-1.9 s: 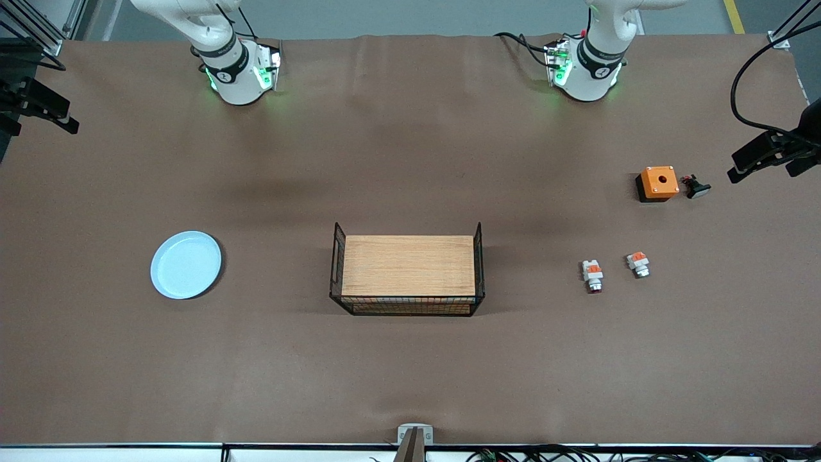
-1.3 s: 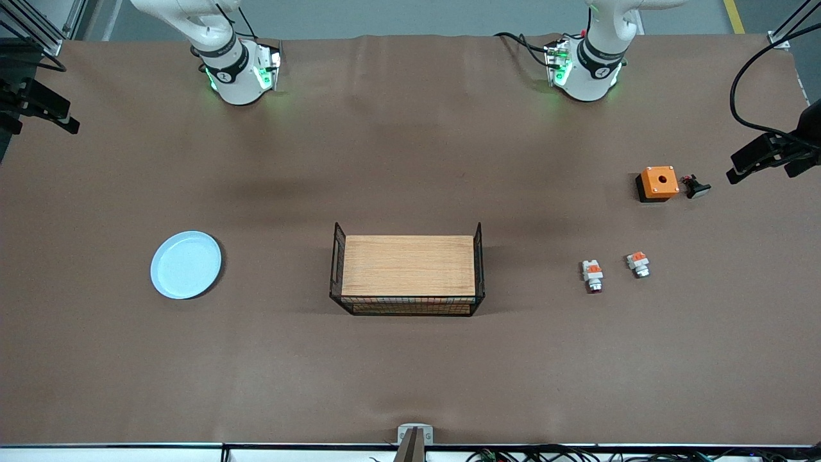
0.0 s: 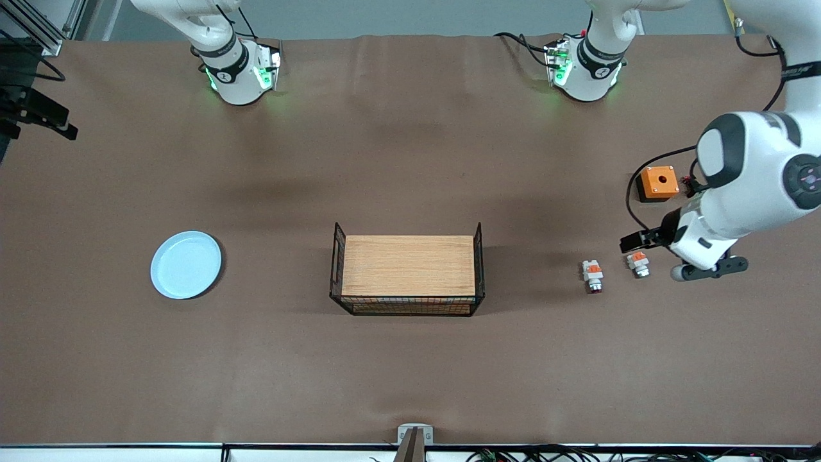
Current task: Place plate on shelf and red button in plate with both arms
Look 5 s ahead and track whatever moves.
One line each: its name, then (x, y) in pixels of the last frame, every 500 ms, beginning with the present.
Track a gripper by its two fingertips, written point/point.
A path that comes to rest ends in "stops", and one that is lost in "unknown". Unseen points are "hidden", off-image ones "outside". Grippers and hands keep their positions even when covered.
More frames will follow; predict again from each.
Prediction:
light blue plate: (186, 264) (186, 264) (186, 264) (186, 264) (186, 264) (186, 264) (186, 264) (186, 264) (179, 267) (188, 255) (213, 229)
red push button with white body: (591, 275) (591, 275) (591, 275) (591, 275) (591, 275) (590, 275) (593, 278) (610, 276) (580, 258) (552, 242) (536, 230)
robot's left gripper: (623, 250)/(659, 243) (597, 268)/(631, 262) (587, 274)/(620, 268) (584, 277)/(616, 271) (579, 280)/(611, 275) (582, 280)/(600, 277) (585, 281)/(599, 279) (602, 283)/(618, 281) (591, 260)/(608, 258) (524, 242)/(542, 239) (506, 233)/(524, 228)
robot's right gripper: (18, 133)/(72, 135) (47, 185)/(94, 187) (58, 228)/(100, 230) (93, 252)/(129, 252) (119, 268)/(151, 268) (130, 266)/(160, 266) (137, 264)/(164, 265) (148, 265)/(159, 265) (145, 266)/(146, 266) (129, 243)/(130, 243) (148, 193)/(148, 193)

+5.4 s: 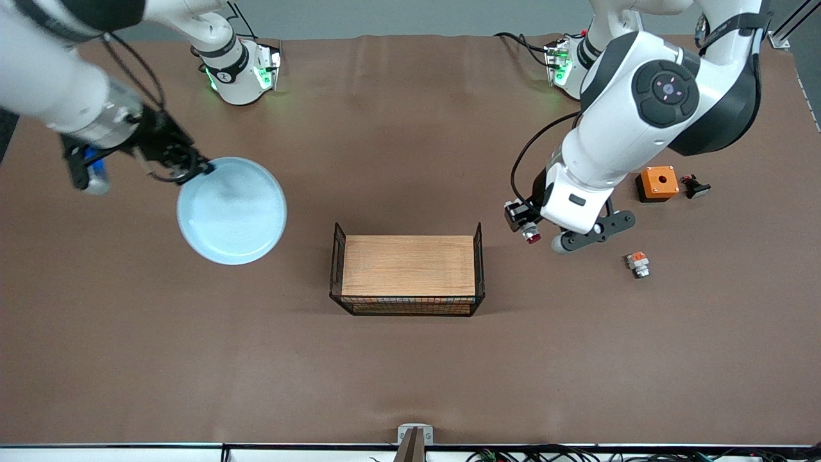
light blue plate: (232, 210) (310, 189) (353, 209) (391, 228) (402, 239) (406, 251) stops
red push button with white body: (523, 222) (526, 217) (525, 218) (524, 218) (521, 216) (523, 217) (523, 221) (511, 227) (500, 233) (471, 237) (432, 241)
robot's left gripper: (513, 227)/(531, 221) (516, 225)/(533, 217) (515, 225)/(532, 217) (514, 225)/(530, 216) (515, 227)/(527, 214) (519, 229)/(530, 214) (520, 231)/(530, 216) (520, 232)/(530, 217) (509, 243)/(515, 226) (466, 249)/(468, 231) (425, 251)/(426, 233)
robot's right gripper: (205, 168)/(206, 169) (299, 140)/(299, 142) (368, 161)/(368, 163) (394, 185)/(394, 186) (406, 198)/(406, 199) (409, 212)/(409, 213) (407, 213)/(405, 229) (410, 203)/(406, 238) (378, 200)/(384, 239) (294, 197)/(320, 233) (173, 200)/(216, 225)

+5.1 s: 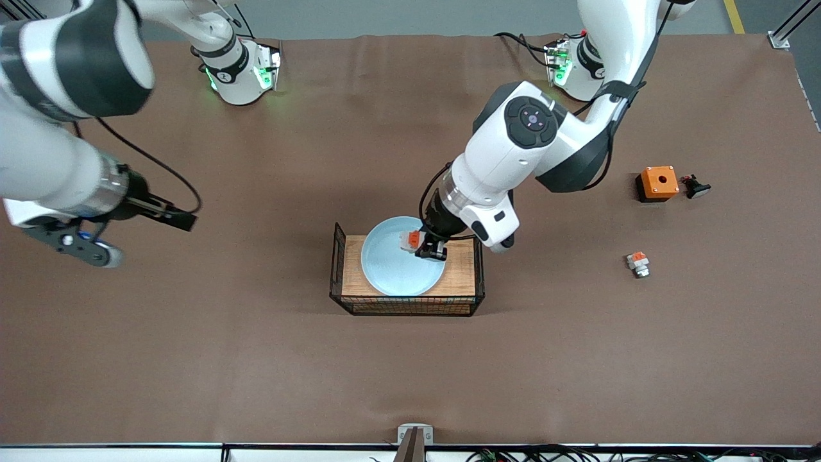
red push button with white body: (421, 243) (409, 257) (406, 262) stops
robot's left gripper: (419, 254)/(420, 237) (406, 268)/(407, 252) (403, 272)/(403, 255) (404, 273)/(405, 257) (405, 280)/(406, 255) (426, 295)/(428, 256) (490, 269)/(506, 231) (579, 240)/(613, 211) (646, 205)/(687, 186) (687, 188)/(733, 178) (711, 179)/(758, 170)
robot's right gripper: (142, 200)/(188, 220) (47, 199)/(97, 207) (32, 197)/(82, 204) (29, 198)/(79, 204) (26, 197)/(77, 202) (14, 159)/(68, 164) (1, 151)/(56, 155) (12, 134)/(65, 137) (14, 135)/(67, 138) (4, 138)/(59, 142) (1, 139)/(56, 143)

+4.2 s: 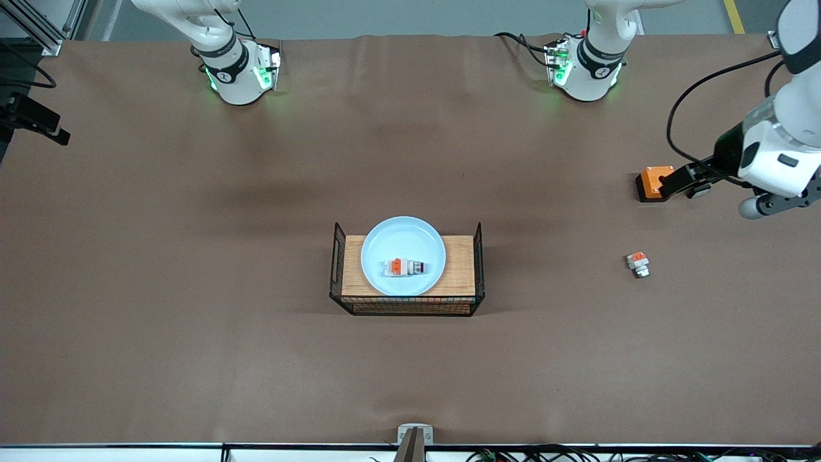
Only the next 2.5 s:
robot's left gripper: (662, 195)/(706, 180) (691, 183)/(737, 174) (713, 179)/(760, 171) (716, 179)/(764, 172) (728, 178)/(776, 171) (733, 182)/(782, 175)

